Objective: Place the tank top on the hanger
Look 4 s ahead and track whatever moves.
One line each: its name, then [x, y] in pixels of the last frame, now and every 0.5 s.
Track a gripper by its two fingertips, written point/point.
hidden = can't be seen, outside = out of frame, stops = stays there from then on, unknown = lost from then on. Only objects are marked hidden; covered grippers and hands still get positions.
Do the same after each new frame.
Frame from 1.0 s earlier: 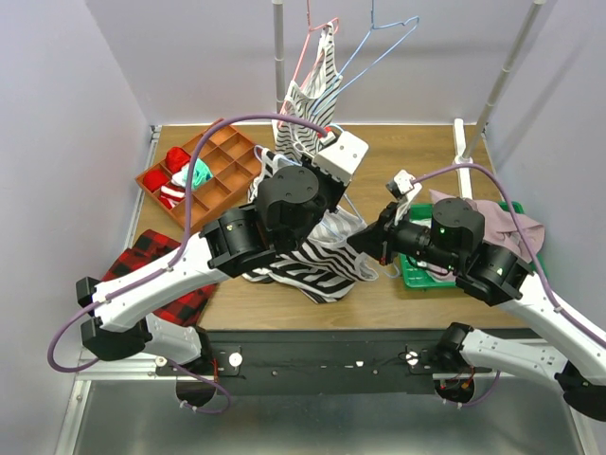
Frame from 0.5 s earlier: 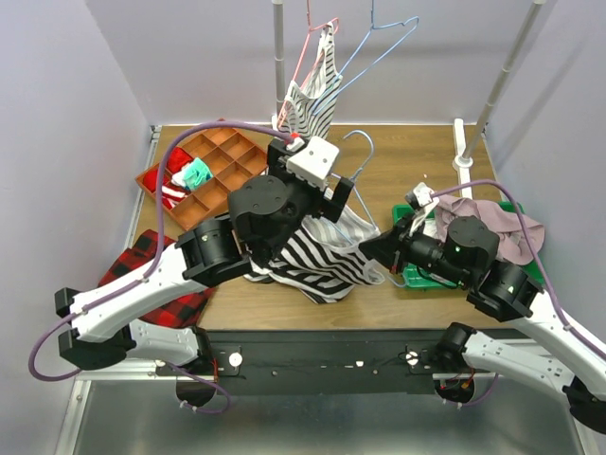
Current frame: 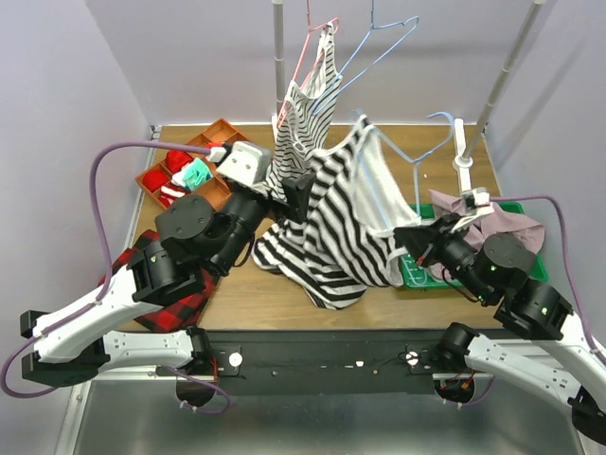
wide-striped black and white tank top: [333, 220] [367, 203] [389, 157] [398, 140] [404, 134] stops
light blue wire hanger: [402, 180] [401, 147] [430, 93] [438, 72] [444, 64] [446, 62] [450, 64] stops
robot's left gripper: [273, 155]/[314, 173] [286, 165]/[323, 182] [291, 171]/[327, 189] [290, 171]/[326, 191] [289, 168]/[325, 188] [288, 171]/[324, 191] [286, 174]/[324, 195] [290, 193]/[326, 211] [295, 234]/[328, 246]
robot's right gripper: [397, 226]/[397, 226] [391, 173]/[391, 173] [416, 119]/[416, 119] [421, 95]/[421, 95] [433, 79]/[433, 79] [429, 88]/[429, 88] [421, 85]/[443, 95] [420, 125]/[449, 135] [383, 230]/[405, 238]

